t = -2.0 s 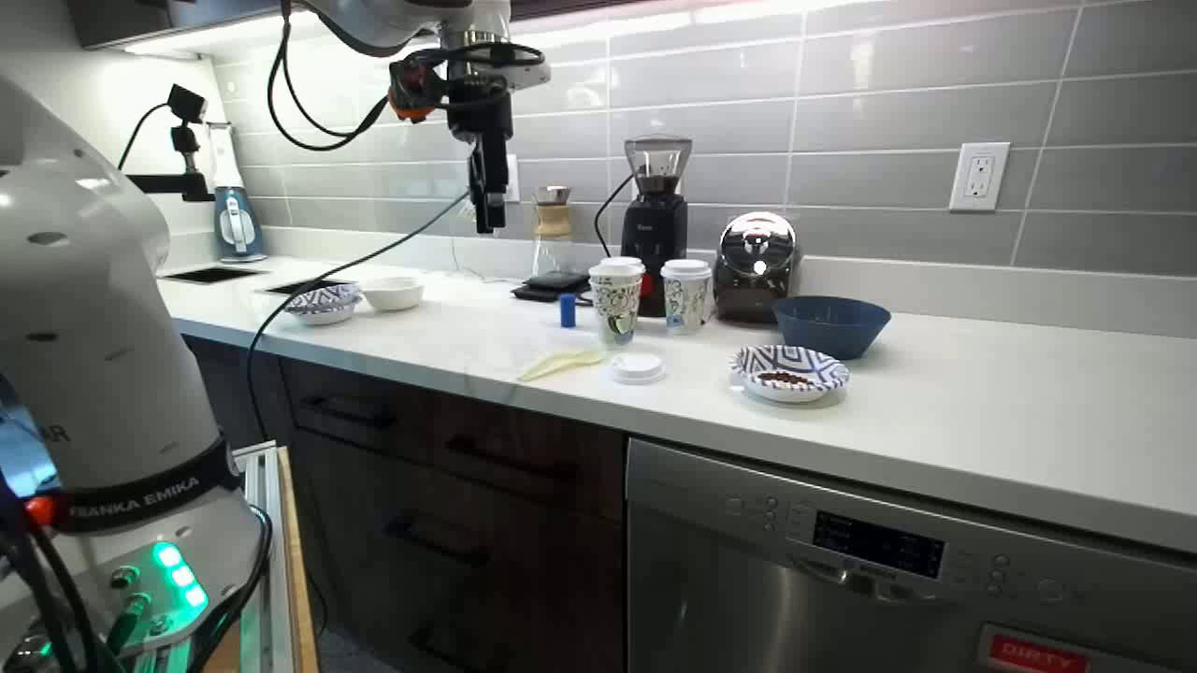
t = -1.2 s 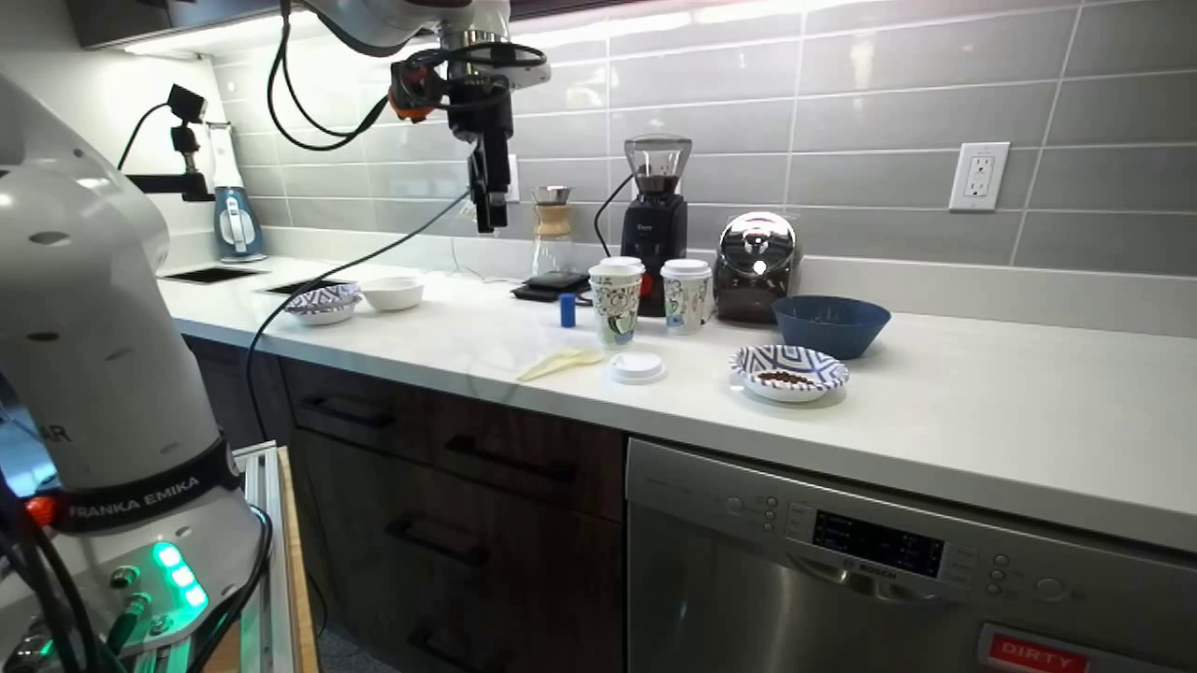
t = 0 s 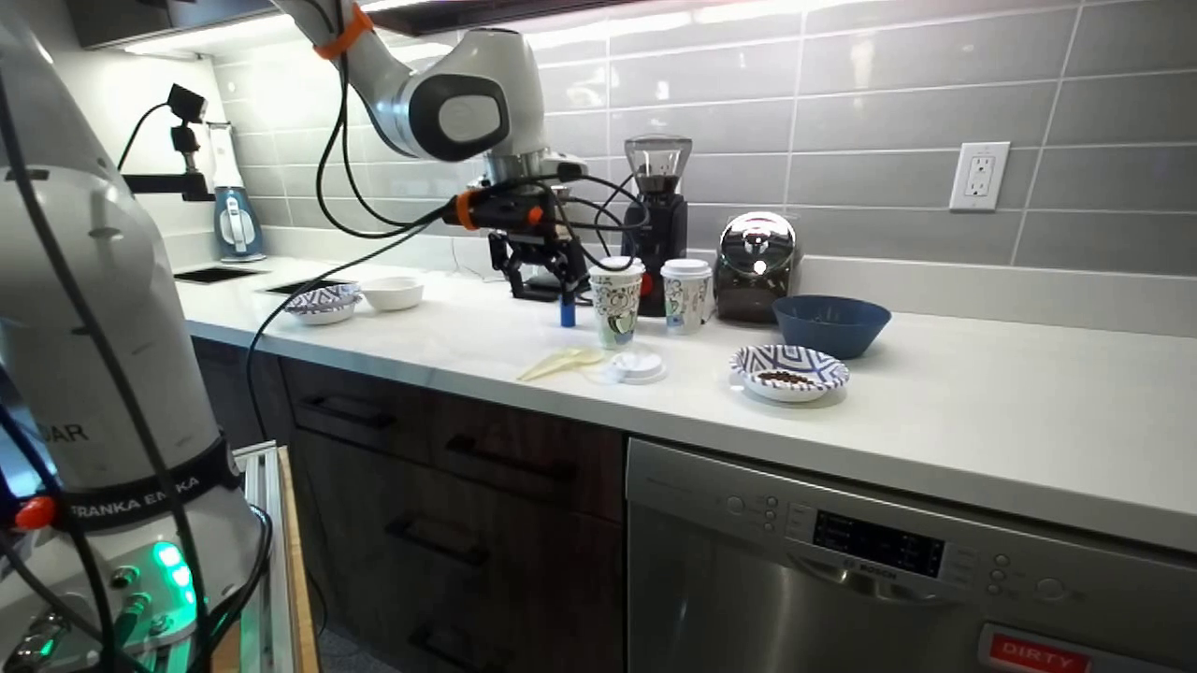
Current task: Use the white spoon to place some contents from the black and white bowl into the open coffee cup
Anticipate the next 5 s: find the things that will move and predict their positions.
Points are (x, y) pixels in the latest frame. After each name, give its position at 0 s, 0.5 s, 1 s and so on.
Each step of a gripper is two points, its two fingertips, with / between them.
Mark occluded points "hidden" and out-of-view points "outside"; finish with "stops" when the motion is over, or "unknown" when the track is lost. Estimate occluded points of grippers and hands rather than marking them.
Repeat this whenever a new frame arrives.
white plastic spoon: (552, 365) (552, 365) (552, 365) (552, 365) (552, 365) (552, 365) (543, 356) (531, 323) (563, 279) (612, 247) (632, 246)
gripper: (567, 303)/(521, 297) (556, 327)/(508, 315) (553, 339)/(518, 329) (556, 351)/(529, 342) (557, 359)/(534, 350) (552, 359)/(541, 355) (546, 356)/(539, 353) (528, 332)/(522, 329) (584, 278)/(577, 277) (623, 246)/(616, 248) (623, 244)/(616, 245)

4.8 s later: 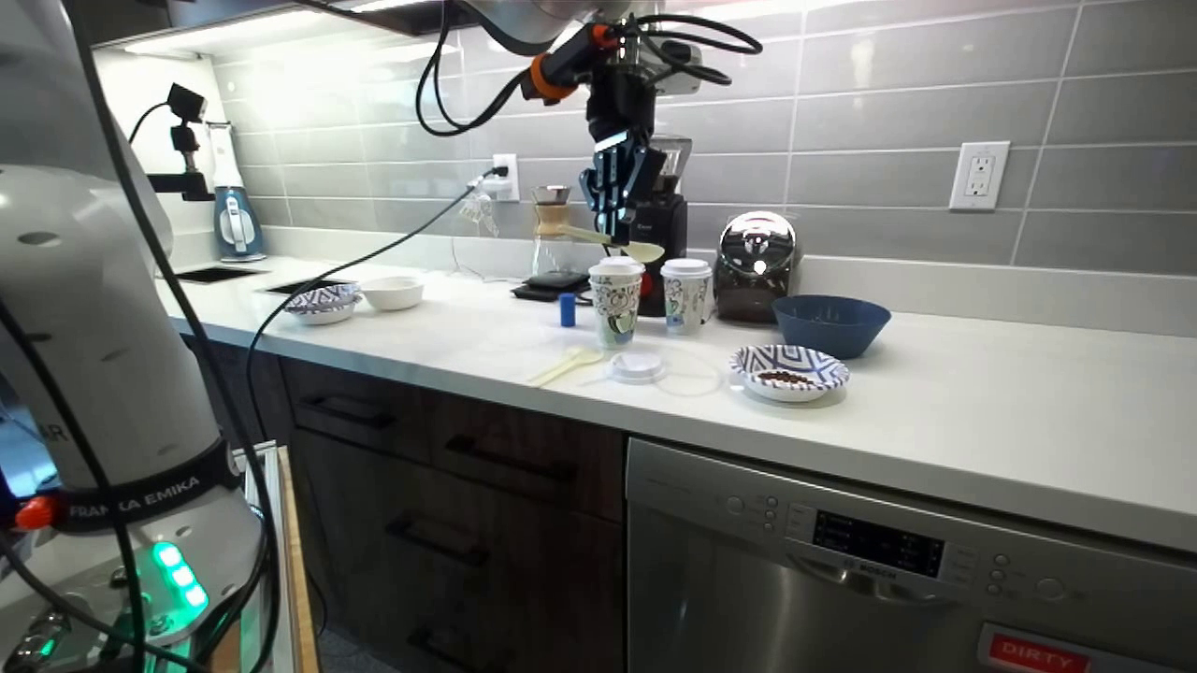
white plastic spoon: (615, 243) (657, 250) (709, 293) (758, 337) (766, 348) (773, 359) (781, 369) (782, 369) (779, 368) stops
gripper: (622, 244)/(615, 246) (659, 249)/(651, 251) (728, 301)/(720, 301) (766, 340)/(757, 340) (784, 364)/(775, 364) stops

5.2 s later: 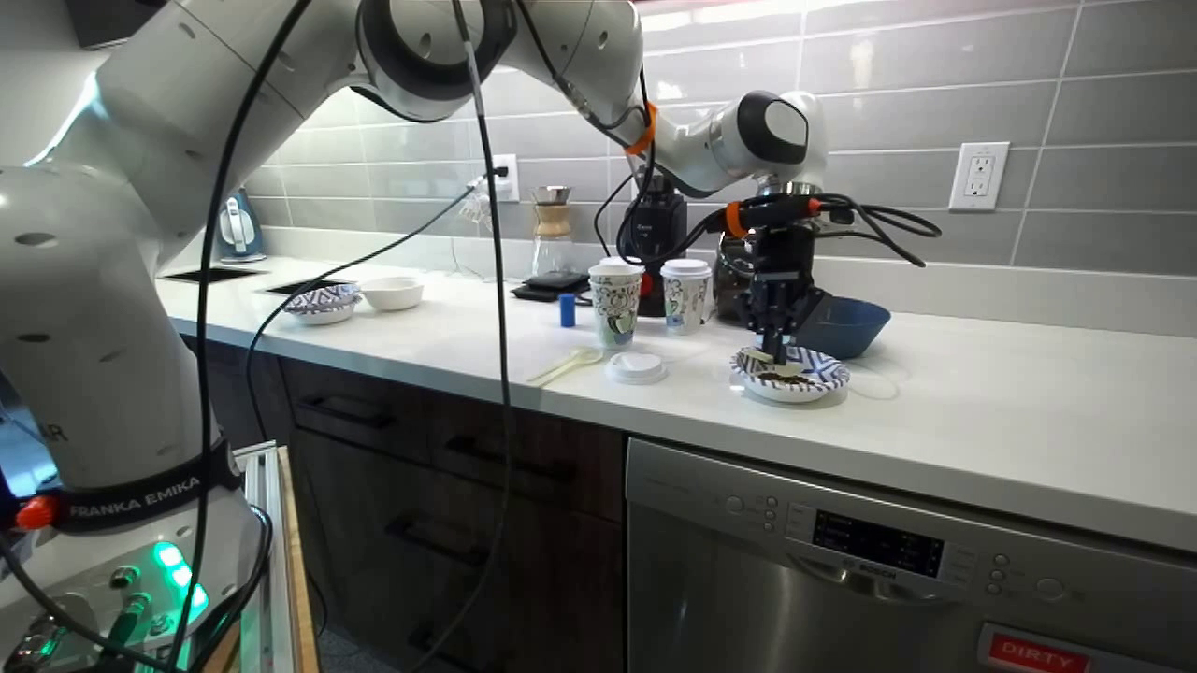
black and white patterned bowl: (789, 374) (789, 374) (789, 374) (788, 374) (787, 372) (782, 369) (774, 363) (771, 357) (771, 355) (766, 353) (762, 350)
gripper: (778, 363)/(769, 362) (779, 364)/(770, 364) (782, 366)/(773, 366) (780, 369)/(771, 369) (777, 367)/(768, 367) (770, 366)/(762, 365) (762, 364)/(753, 363) (758, 361)/(750, 359) (754, 358)/(746, 355) stops

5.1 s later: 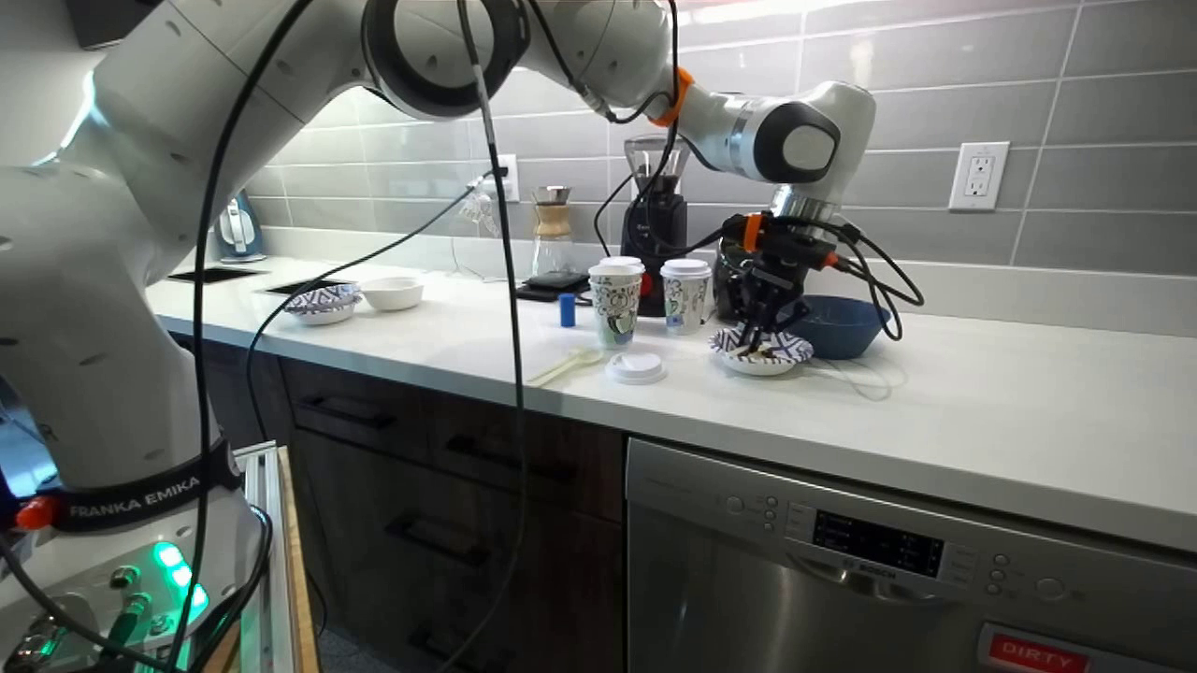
white plastic spoon: (750, 353) (756, 359) (765, 361) (727, 320) (690, 278) (631, 228) (612, 225) (601, 238) (600, 252) (603, 250) (589, 237)
gripper: (751, 352)/(743, 349) (760, 358)/(752, 355) (770, 359)/(762, 356) (751, 332)/(742, 329) (699, 275)/(690, 272) (633, 233)/(625, 231) (615, 225)/(606, 223) (607, 233)/(599, 231) (604, 251)/(596, 249) (609, 250)/(601, 249) (591, 237)/(584, 237)

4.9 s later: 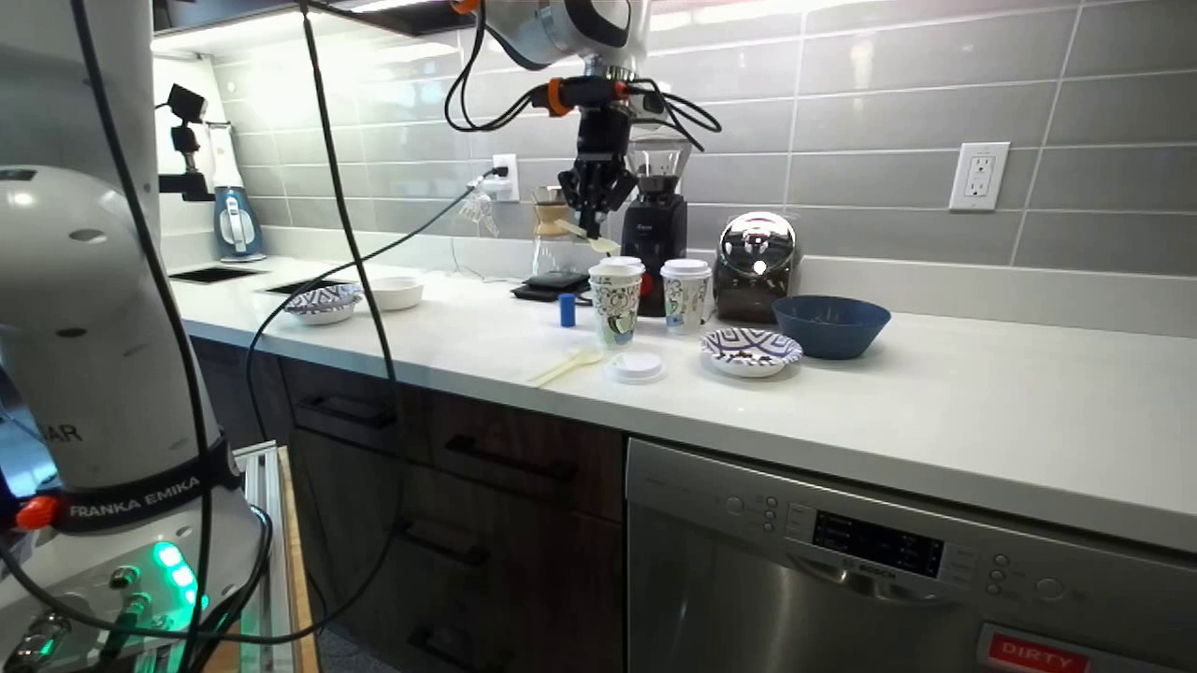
white plastic spoon: (589, 237) (591, 236) (598, 233) (605, 230) (617, 234) (654, 277) (692, 320) (690, 330) (695, 328) (696, 321) (713, 317)
gripper: (592, 239)/(585, 238) (595, 236)/(588, 237) (595, 239)/(590, 241) (592, 237)/(587, 240) (626, 228)/(620, 230) (691, 267)/(684, 267) (699, 319)/(691, 316) (692, 333)/(685, 329) (696, 332)/(690, 328) (698, 323)/(692, 319) (716, 320)/(709, 316)

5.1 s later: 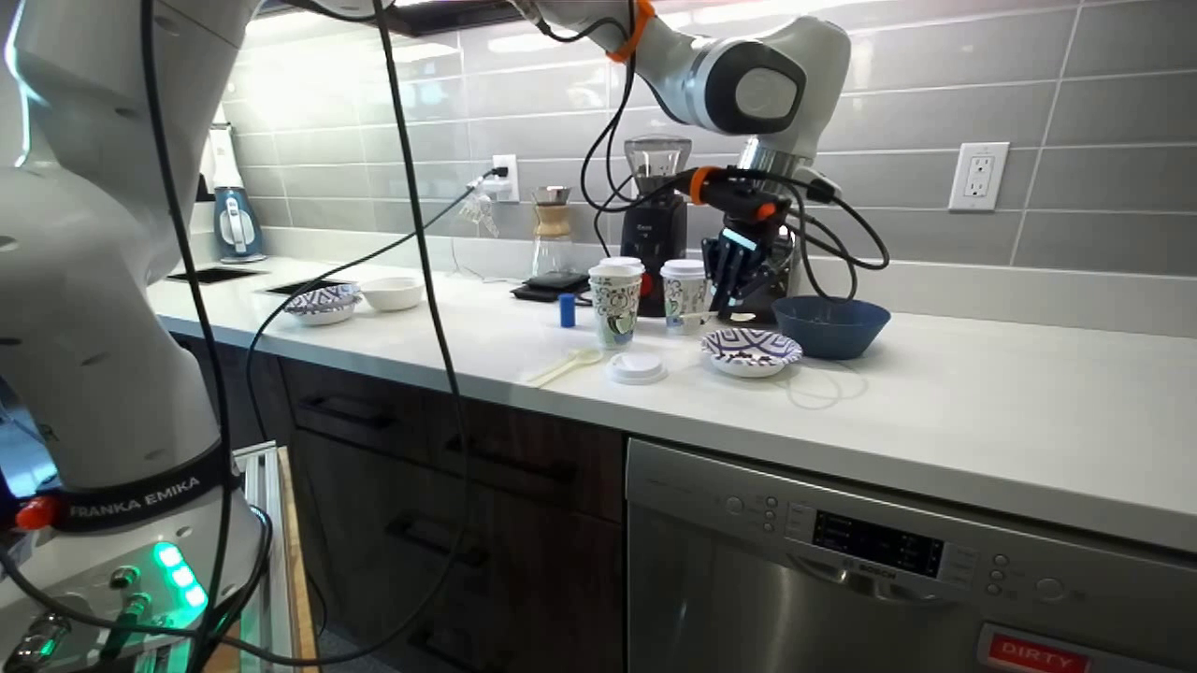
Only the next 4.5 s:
white plastic spoon: (718, 316) (724, 330) (731, 338) (738, 344) (744, 350) stops
gripper: (722, 319)/(716, 315) (723, 331)/(718, 327) (731, 343)/(726, 339) (734, 353)/(727, 348) (763, 352)/(735, 333) (833, 331)/(778, 311) (847, 340)/(788, 320) (824, 348)/(764, 326) (798, 325)/(732, 317) (773, 308)/(706, 310)

